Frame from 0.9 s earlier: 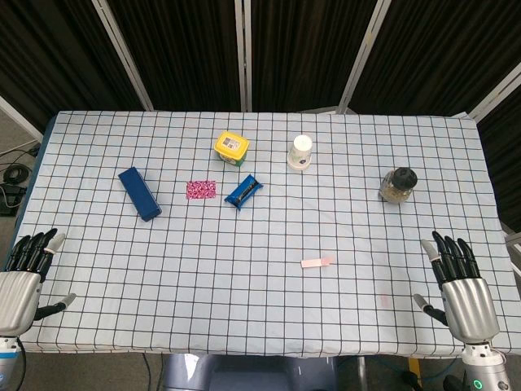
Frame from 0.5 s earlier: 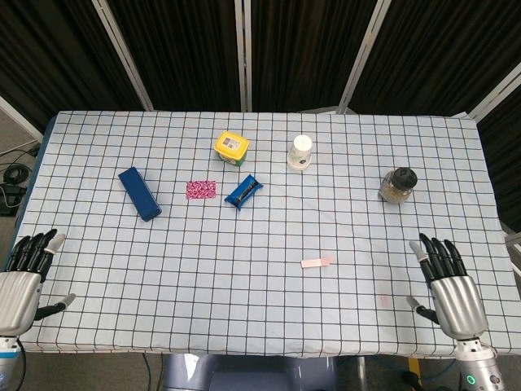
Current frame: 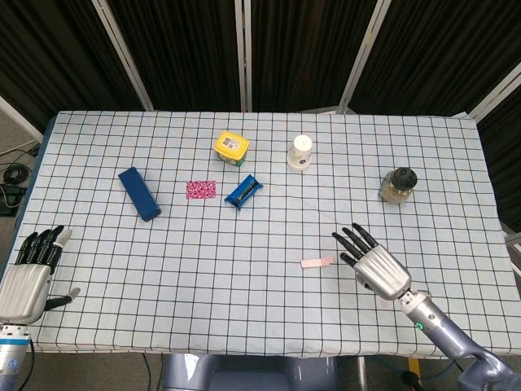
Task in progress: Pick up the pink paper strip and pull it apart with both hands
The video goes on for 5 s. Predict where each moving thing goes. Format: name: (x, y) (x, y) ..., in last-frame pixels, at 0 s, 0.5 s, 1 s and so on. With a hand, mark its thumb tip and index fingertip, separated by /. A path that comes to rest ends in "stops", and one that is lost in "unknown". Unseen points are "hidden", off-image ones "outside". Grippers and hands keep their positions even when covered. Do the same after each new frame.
pale pink paper strip: (312, 263) (312, 263) (312, 263) (312, 263) (312, 263) (312, 263) (315, 263) (305, 262) (283, 256) (276, 238) (263, 232)
pink paper strip: (324, 261) (324, 261) hidden (324, 261) (324, 261) (324, 262) (326, 263) (317, 261) (293, 253) (284, 235) (272, 230)
left robot hand: (78, 289)/(70, 231) (78, 286)/(69, 228) (78, 286)/(69, 228) (79, 287)/(71, 229) (80, 288)/(72, 229) (81, 288)/(73, 230) (81, 288)/(74, 230) (93, 288)/(89, 230) (125, 279)/(129, 221) (179, 264)/(187, 228) (220, 248)/(226, 225)
right robot hand: (357, 275)/(341, 255) (326, 266)/(312, 258) (321, 265)/(310, 259) (327, 264)/(318, 260) (331, 263)/(324, 261) (329, 263)/(323, 261) (328, 263)/(323, 260) (317, 262)/(310, 258) (293, 252)/(286, 248) (283, 234)/(274, 226) (272, 231)/(264, 220)

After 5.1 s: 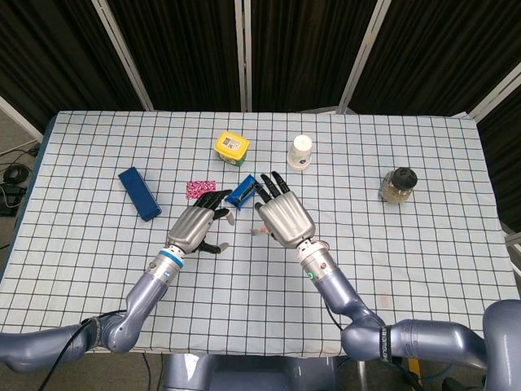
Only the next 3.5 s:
pale pink paper strip: (260, 231) (250, 234) (248, 235) (250, 234) (248, 234) (246, 233) (218, 228) (202, 239)
pink paper strip: (269, 230) (259, 233) (258, 233) (260, 232) (259, 233) (261, 231) (284, 232) (293, 210)
left robot hand: (227, 244)/(233, 223) (241, 239)/(245, 223) (243, 238)/(246, 228) (242, 241)/(245, 232) (244, 240)/(245, 234) (242, 237)/(242, 232) (216, 230)/(217, 226) (195, 232)/(196, 197)
right robot hand: (269, 231)/(262, 219) (260, 233)/(251, 221) (258, 234)/(250, 222) (260, 233)/(252, 221) (260, 234)/(252, 222) (263, 232)/(255, 221) (287, 232)/(279, 219) (314, 239)/(295, 202)

